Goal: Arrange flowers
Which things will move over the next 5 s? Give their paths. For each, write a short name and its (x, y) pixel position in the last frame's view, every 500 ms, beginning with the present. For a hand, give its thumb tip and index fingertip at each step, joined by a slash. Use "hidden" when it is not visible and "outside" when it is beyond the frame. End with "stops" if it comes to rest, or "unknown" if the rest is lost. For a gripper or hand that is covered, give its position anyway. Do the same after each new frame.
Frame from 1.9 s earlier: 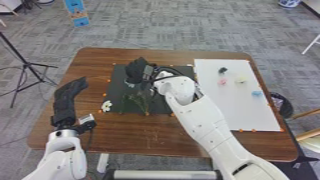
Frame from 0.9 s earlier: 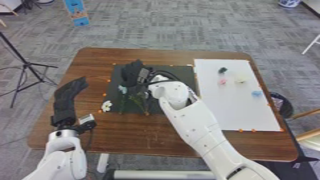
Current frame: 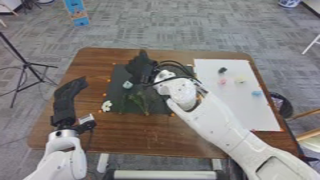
blue flower: (257, 94) hidden hidden hidden (257, 94) (257, 94) (258, 94) (259, 94) (259, 94) (261, 93) (230, 73)
left robot hand: (87, 84)/(85, 77) (87, 91)/(85, 76) (90, 88)/(87, 78) (85, 86)/(80, 71) (83, 85)/(78, 72) (87, 88)/(82, 75) (89, 90)/(84, 76) (89, 90)/(83, 77) (89, 91)/(83, 78) (85, 91)/(80, 78) (74, 94)/(71, 84)
right robot hand: (129, 82)/(126, 68) (152, 64)/(154, 48) (193, 60)/(198, 47) (230, 78)/(238, 69) (254, 92)/(262, 81) (248, 95)/(254, 83) (248, 96)/(252, 85) (251, 97)/(256, 88) (254, 98)/(259, 90) (254, 96)/(258, 91) (225, 75)/(230, 69)

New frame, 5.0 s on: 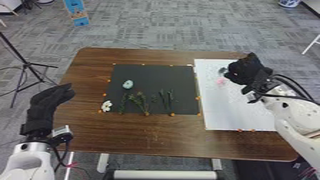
blue flower: (230, 73) (172, 74) (148, 72) (134, 77) (125, 82) (125, 84) (130, 87) (135, 89) (138, 90) stops
left robot hand: (74, 94)/(71, 84) (73, 93)/(70, 84) (77, 89)/(74, 80) (80, 86)/(78, 77) (82, 84)/(80, 76) (84, 84)/(82, 75) (86, 83)/(84, 74) (88, 83)/(86, 74) (89, 82)/(86, 73) (87, 83)/(85, 74) (82, 82)/(79, 73)
right robot hand: (225, 75)/(230, 69) (168, 75)/(170, 68) (145, 74)/(145, 66) (131, 80)/(129, 72) (123, 85)/(120, 77) (123, 87)/(121, 79) (128, 90)/(127, 82) (133, 92)/(133, 84) (134, 94)/(136, 82) (137, 80)/(140, 66) (164, 53)/(171, 40)

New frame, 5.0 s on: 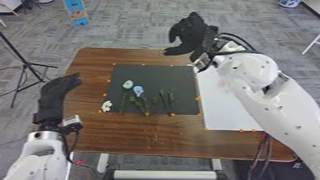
pink flower: (222, 82) hidden hidden (222, 82) (222, 82) (223, 82) hidden (183, 62) (160, 70) (152, 78) hidden
left robot hand: (82, 82)/(79, 73) (82, 84)/(80, 75) (82, 86)/(80, 77) (84, 87)/(81, 78) (85, 88)/(82, 78) (86, 87)/(83, 78) (83, 87)/(80, 78) (76, 86)/(74, 77) (77, 80)/(74, 71) (79, 77)/(76, 69) (82, 78)/(79, 69)
right robot hand: (164, 53)/(171, 40) (189, 66)/(195, 53) (214, 79)/(218, 66) (225, 84)/(228, 72) (223, 86)/(226, 75) (219, 86)/(223, 76) (212, 85)/(214, 79) (186, 68)/(188, 61) (156, 72)/(157, 65) (149, 80)/(148, 73) (144, 87)/(141, 79)

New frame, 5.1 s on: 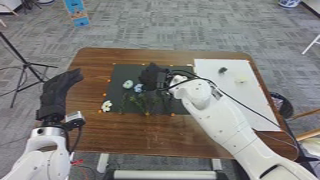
pink flower: hidden (150, 90) hidden (156, 89) stops
cream flower: (241, 79) (241, 79) (241, 79) (241, 79) (241, 79) (241, 79) (241, 79) hidden (243, 80) (249, 82) hidden
left robot hand: (82, 78)/(80, 69) (83, 79)/(81, 70) (84, 80)/(81, 71) (85, 80)/(81, 71) (84, 81)/(81, 72) (81, 82)/(78, 73) (80, 83)/(77, 74) (80, 85)/(77, 76) stops
right robot hand: (142, 88)/(140, 80) (147, 93)/(145, 84) (150, 93)/(148, 84) (152, 91)/(151, 79) (157, 86)/(156, 72) (183, 70)/(187, 55) (211, 70)/(217, 53) (232, 84)/(238, 70) (238, 87)/(243, 76) (241, 83)/(243, 76) (226, 72)/(229, 65)

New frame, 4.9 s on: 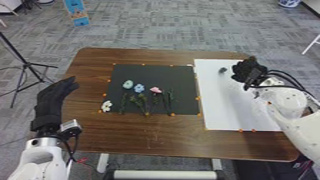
cream flower: hidden (210, 48) (188, 63) (170, 76) (168, 84) (169, 86) stops
left robot hand: (78, 86)/(75, 76) (75, 84)/(72, 75) (78, 83)/(74, 74) (79, 83)/(75, 74) (78, 84)/(74, 75) (80, 83)/(78, 75) (83, 82)/(81, 74) (83, 81)/(80, 72) (81, 81)/(78, 72) (81, 83)/(77, 74) (82, 85)/(79, 76)
right robot hand: (231, 77)/(234, 70) (206, 51)/(209, 44) (183, 65)/(185, 58) (166, 78)/(167, 72) (164, 87)/(163, 80) (164, 89)/(165, 80) (164, 92)/(166, 80) (163, 86)/(169, 73) (189, 67)/(193, 53) (214, 67)/(219, 53) (217, 72)/(222, 59)

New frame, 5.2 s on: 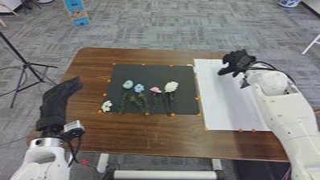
dark green leaf sprig: (222, 70) (222, 70) (222, 70) (222, 68) (219, 62) (205, 72) (192, 83) (180, 93) (177, 98) stops
left robot hand: (82, 86)/(79, 77) (86, 84)/(82, 75) (86, 84)/(82, 75) (85, 84)/(82, 75) (82, 84)/(79, 75) (80, 83)/(77, 74) (78, 82)/(75, 73) (77, 81)/(74, 72) (79, 81)/(76, 72) stops
right robot hand: (218, 73)/(223, 62) (218, 77)/(223, 67) (217, 72)/(222, 67) (218, 70)/(222, 64) (215, 62)/(219, 57) (202, 72)/(207, 67) (189, 82)/(194, 77) (178, 91)/(184, 86) (175, 96)/(182, 89) (173, 107)/(173, 94) (174, 107)/(173, 94)

